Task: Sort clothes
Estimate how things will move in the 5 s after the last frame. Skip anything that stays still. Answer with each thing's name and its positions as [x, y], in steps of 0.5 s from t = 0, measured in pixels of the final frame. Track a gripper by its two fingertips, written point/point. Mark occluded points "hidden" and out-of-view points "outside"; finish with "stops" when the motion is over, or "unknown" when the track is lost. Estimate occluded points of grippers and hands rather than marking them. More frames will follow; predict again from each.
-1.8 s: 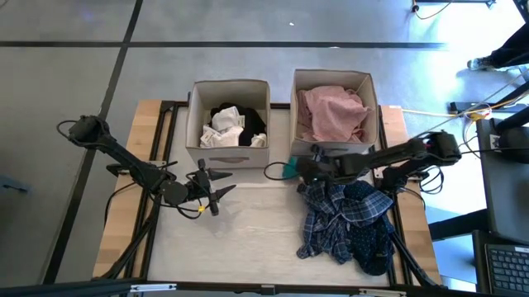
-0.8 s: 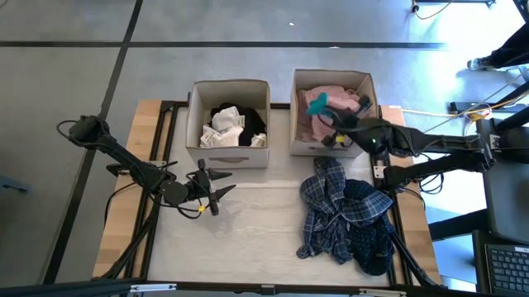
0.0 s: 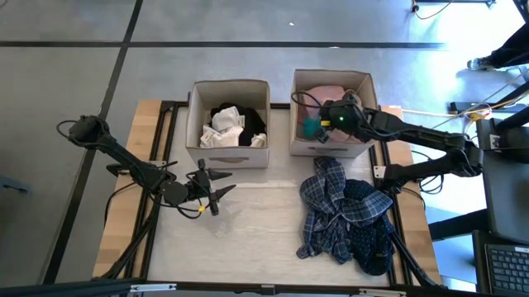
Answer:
teal sock: [311, 127] [304, 134] [304, 135] [303, 135] [303, 135] [303, 135] [303, 135] [303, 135] [303, 135] [303, 135] hidden
blue plaid garment: [336, 211] [336, 211] [336, 211] [336, 211] [335, 211] [333, 210] [330, 208] [324, 206] [317, 200] [305, 185] [312, 152]
navy dotted garment: [366, 227] [366, 227] [366, 227] [366, 227] [366, 227] [365, 227] [363, 226] [361, 226] [354, 223] [345, 219] [341, 217]
robot's right gripper: [318, 113]/[322, 109] [317, 132]/[325, 119] [322, 185]/[323, 169] [331, 226]/[330, 210] [334, 222]/[333, 206] [329, 220]/[327, 206] [324, 215]/[324, 212] [319, 210]/[318, 209] [317, 199]/[317, 198] [316, 178]/[316, 176] [331, 137]/[331, 136]

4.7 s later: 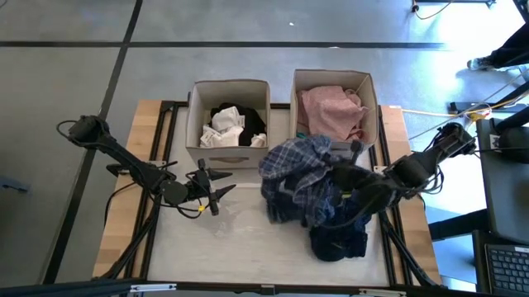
blue plaid garment: [299, 177] [321, 135] [342, 93] [346, 81] [338, 89] [330, 97] [332, 104] stops
robot's right gripper: [318, 164]/[318, 163] [341, 114]/[342, 113] [383, 50]/[385, 49] [400, 26]/[401, 25] [359, 50]/[360, 49] [336, 75]/[337, 75] [330, 103]/[330, 102] [325, 120]/[326, 120] [324, 123]/[329, 116] [331, 113]/[339, 105] [338, 125]/[344, 116]

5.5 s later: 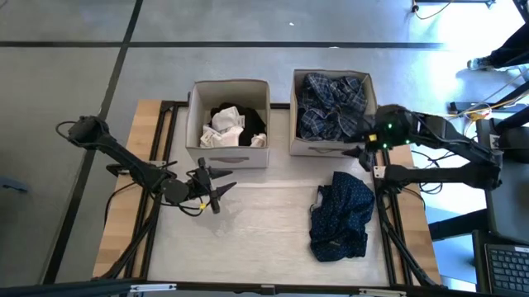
navy dotted garment: [341, 217] [341, 217] [341, 217] [341, 217] [340, 216] [336, 212] [323, 194] [314, 179] [320, 156] [337, 119] [350, 88]
black striped sock: hidden hidden hidden hidden hidden hidden hidden [326, 227] [317, 209] stops
robot's right gripper: [341, 153]/[343, 142] [336, 190]/[335, 178] [338, 219]/[338, 207] [341, 228]/[341, 216] [340, 224]/[340, 213] [334, 211]/[334, 210] [321, 194]/[321, 193] [321, 174]/[321, 173] [332, 133]/[333, 132] [361, 79]/[362, 78] [358, 40]/[359, 39]

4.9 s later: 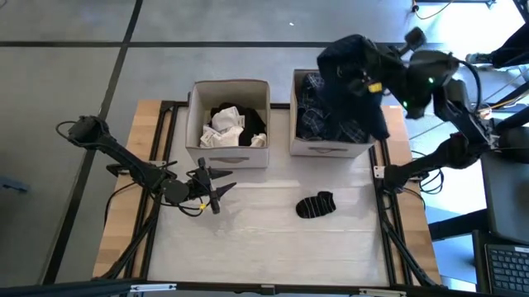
navy dotted garment: [353, 86] [339, 98] [325, 111] stops
black striped sock: [316, 205] [316, 205] [316, 205] [316, 205] [316, 205] [316, 205] [316, 205] [316, 205] [315, 206] [312, 205] [304, 201]
robot's right gripper: [364, 43]/[366, 42] [338, 63]/[339, 62] [324, 102]/[324, 101] [315, 117]/[315, 116] [315, 115]/[320, 109] [325, 106]/[332, 97] [313, 157]/[314, 145] [312, 201]/[310, 188] [316, 207]/[314, 195] [314, 205]/[313, 197] [310, 201]/[310, 200]

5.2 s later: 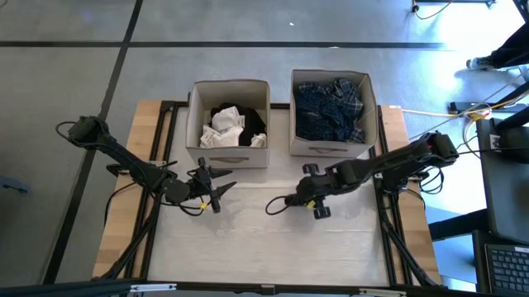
black striped sock: [300, 199] [271, 159] [246, 110] [248, 118] stops
robot's left gripper: [233, 172]/[236, 182] [233, 172]/[236, 182] [233, 172]/[236, 182] [233, 172]/[236, 182] [235, 179]/[237, 189] [236, 175]/[237, 183] [225, 173]/[225, 173] [216, 175]/[216, 175] [208, 174]/[208, 174] [206, 168]/[206, 168] [207, 168]/[207, 168]
robot's right gripper: [304, 197]/[304, 197] [272, 151]/[272, 150] [253, 104]/[254, 102] [252, 113]/[256, 102] [298, 160]/[297, 148] [319, 191]/[318, 186] [324, 193]/[323, 192] [328, 194]/[327, 193] [331, 195]/[330, 194] [336, 186]/[335, 186] [335, 185]/[335, 184]

